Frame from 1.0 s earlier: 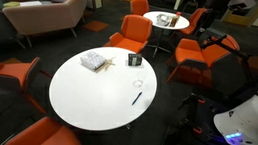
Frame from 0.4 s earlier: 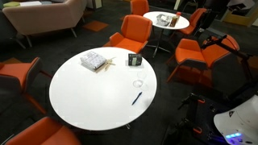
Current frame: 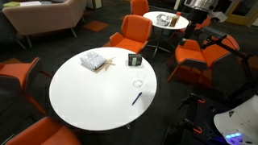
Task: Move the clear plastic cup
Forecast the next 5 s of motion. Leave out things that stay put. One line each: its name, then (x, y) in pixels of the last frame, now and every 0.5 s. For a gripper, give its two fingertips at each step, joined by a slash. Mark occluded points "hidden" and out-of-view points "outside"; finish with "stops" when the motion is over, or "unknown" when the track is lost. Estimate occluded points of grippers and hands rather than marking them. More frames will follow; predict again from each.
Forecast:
clear plastic cup: (140, 79) (140, 79) (140, 79) (140, 79) (140, 79) (140, 79) (139, 79) (135, 78) (131, 77) stops
gripper: (180, 42)/(179, 46) (158, 59)/(156, 65) (148, 68)/(144, 74) (144, 71)/(140, 77) (141, 76)/(138, 82) (141, 80)/(140, 82) (141, 80)/(141, 80) (133, 76)/(133, 76) (129, 76)/(129, 76) (130, 71)/(129, 74) (132, 71)/(129, 78)

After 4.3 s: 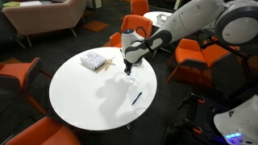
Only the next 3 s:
clear plastic cup: (131, 77) (131, 77) (130, 78) (129, 78) (124, 83) (120, 88) (119, 91)
gripper: (129, 73)/(129, 74) (132, 71)/(129, 76) (131, 74)/(128, 79) (127, 78)/(126, 79) (121, 83)/(121, 83) (119, 89)/(119, 89) (117, 92)/(117, 92)

